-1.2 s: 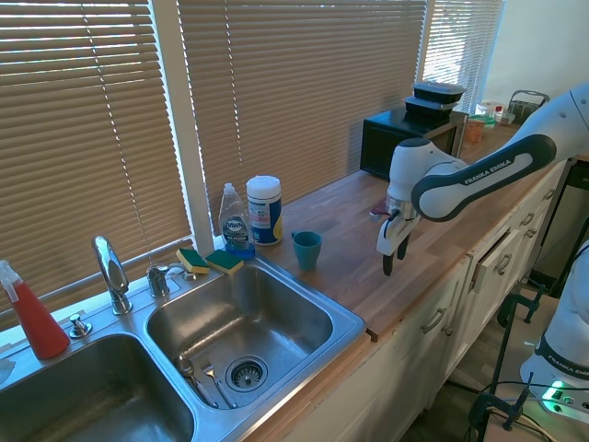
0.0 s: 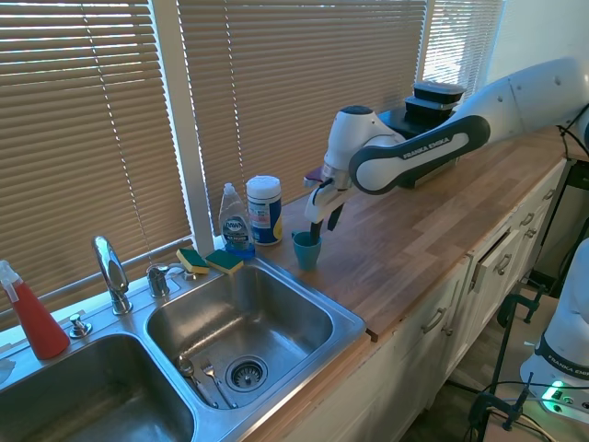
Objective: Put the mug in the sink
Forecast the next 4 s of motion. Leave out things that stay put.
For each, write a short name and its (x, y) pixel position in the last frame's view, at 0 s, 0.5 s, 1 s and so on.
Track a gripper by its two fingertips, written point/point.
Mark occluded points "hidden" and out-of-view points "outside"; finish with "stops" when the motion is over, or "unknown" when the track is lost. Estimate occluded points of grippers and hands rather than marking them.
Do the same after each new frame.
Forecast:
teal mug: (306, 250) (306, 250) (306, 250) (306, 250) (306, 250) (300, 250) (274, 279) (261, 308) (259, 324)
gripper: (330, 228)/(315, 241) (307, 245)/(289, 258) (307, 251)/(290, 264) (304, 255)/(293, 263) (301, 257)/(298, 259) (294, 258)/(293, 258) (268, 273)/(268, 273) (251, 318)/(251, 318) (252, 336)/(252, 336)

